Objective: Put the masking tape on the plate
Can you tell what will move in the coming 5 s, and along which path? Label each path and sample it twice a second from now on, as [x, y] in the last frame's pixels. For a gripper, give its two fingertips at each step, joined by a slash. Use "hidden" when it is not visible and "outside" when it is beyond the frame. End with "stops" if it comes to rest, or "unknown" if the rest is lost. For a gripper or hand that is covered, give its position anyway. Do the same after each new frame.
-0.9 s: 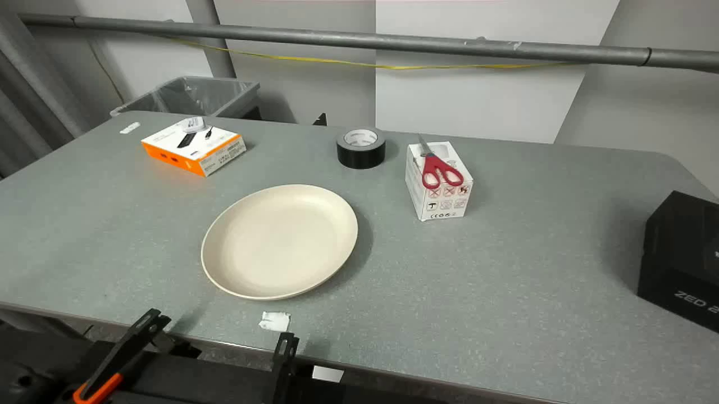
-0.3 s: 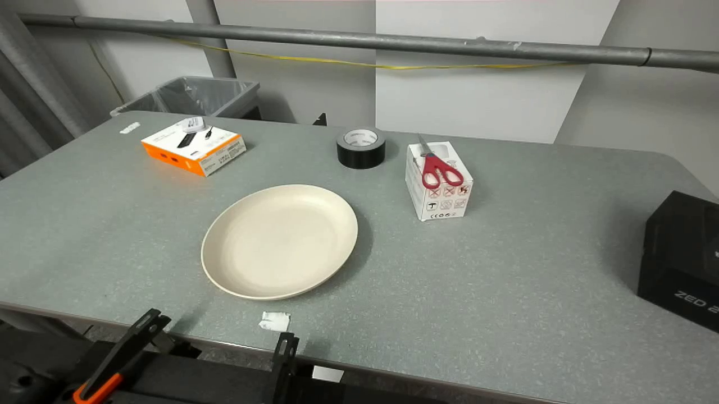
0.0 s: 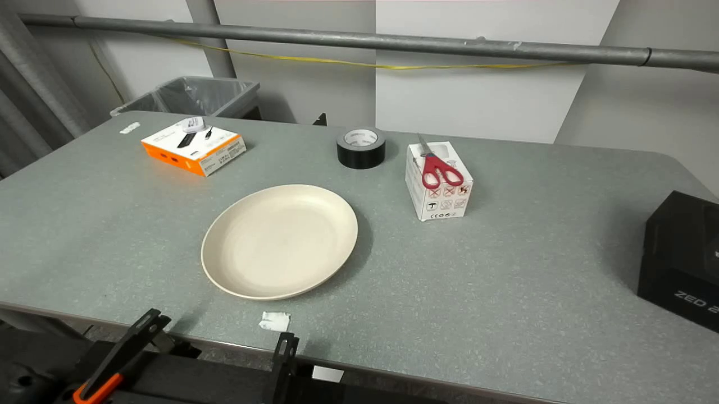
black robot gripper: outside outside outside outside outside outside [317, 66]/[356, 74] [316, 90]/[351, 99] [316, 112]/[348, 122] [329, 123]/[351, 131] [342, 135]/[354, 140]

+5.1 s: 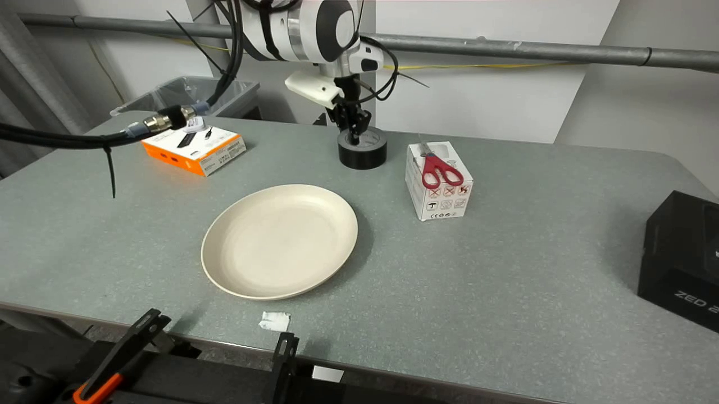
black tape roll: [362, 148] [357, 134] [330, 119] [304, 141] [301, 146] [288, 162] [274, 199] [279, 220] [288, 225] stops
black robot gripper: [345, 138]/[355, 143] [338, 123]/[348, 128] [309, 107]/[320, 112] [279, 128]/[290, 132] [277, 131]/[288, 137] [259, 148]/[272, 153] [241, 187]/[256, 193] [246, 212]/[261, 218] [249, 221]/[271, 225] [229, 225]/[271, 226] [221, 218]/[270, 222]

